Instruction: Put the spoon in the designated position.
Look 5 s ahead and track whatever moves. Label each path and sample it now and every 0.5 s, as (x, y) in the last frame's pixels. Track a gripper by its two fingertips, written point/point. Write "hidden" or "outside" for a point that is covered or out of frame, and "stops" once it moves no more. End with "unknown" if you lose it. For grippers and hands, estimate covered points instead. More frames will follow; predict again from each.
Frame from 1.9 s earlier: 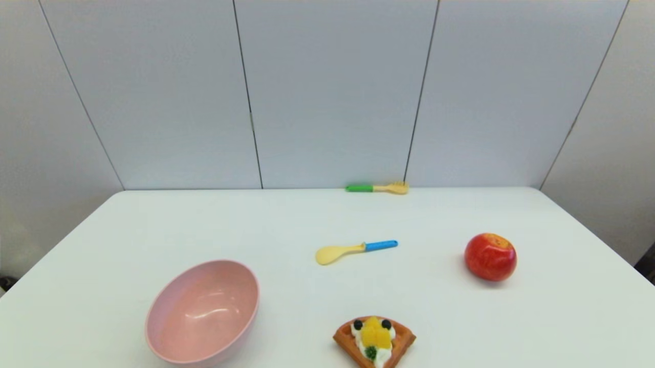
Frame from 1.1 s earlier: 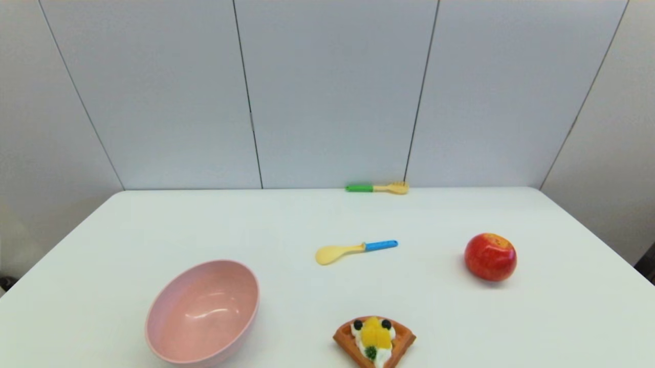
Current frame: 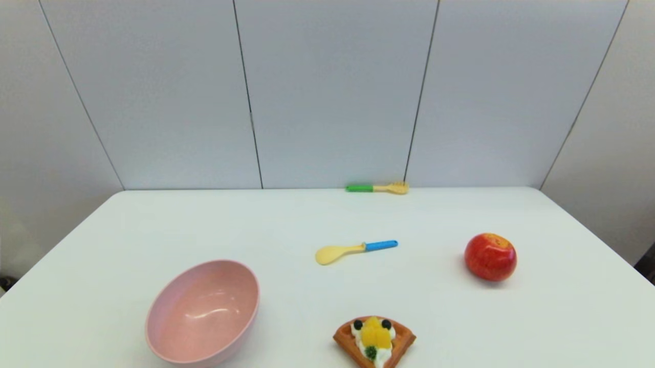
black robot gripper: outside (4, 310)/(61, 367) (82, 187)/(133, 240) (201, 187)/(221, 240) (293, 188)/(305, 234) (339, 190)/(356, 229) (347, 204)/(366, 241) (353, 218)/(373, 255) (355, 228)/(376, 264) (356, 232)/(376, 266) (358, 235)/(375, 261)

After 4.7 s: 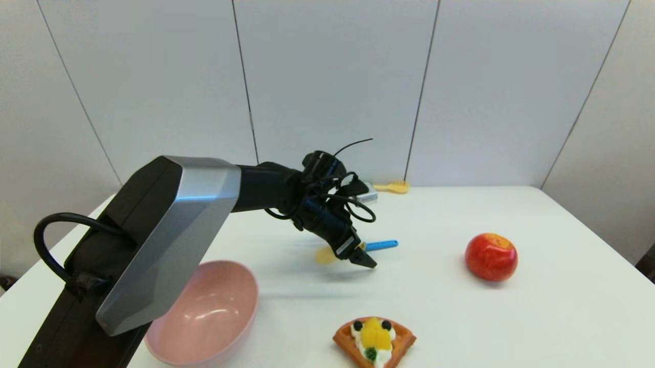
yellow spoon with blue handle: (355, 250) (355, 249) (355, 249) (345, 228) (239, 202) (103, 251) (68, 296) (101, 305) (127, 308) (136, 313) (144, 318)
black robot gripper: (356, 232)/(377, 266) (360, 238)/(373, 258) (365, 244)/(369, 249) (356, 224)/(359, 228) (256, 194)/(260, 199) (128, 235)/(133, 241) (91, 274)/(96, 280) (120, 282)/(125, 287) (144, 287)/(148, 292) (149, 288)/(153, 294) (154, 290)/(158, 296)

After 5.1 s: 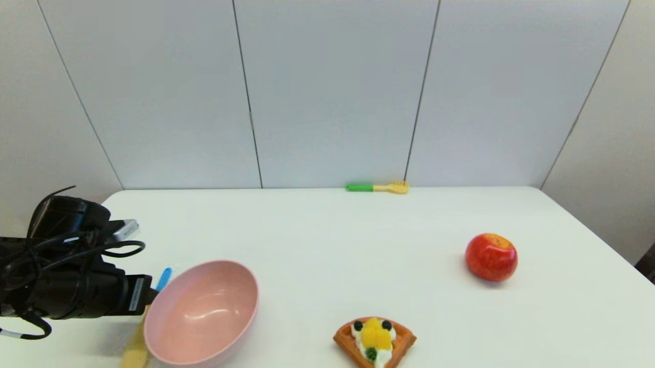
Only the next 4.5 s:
black robot gripper: (155, 290)/(159, 296) (114, 245)/(102, 238) (73, 200)/(45, 180) (38, 187)/(0, 153) (21, 299)/(0, 253) outside outside outside outside outside

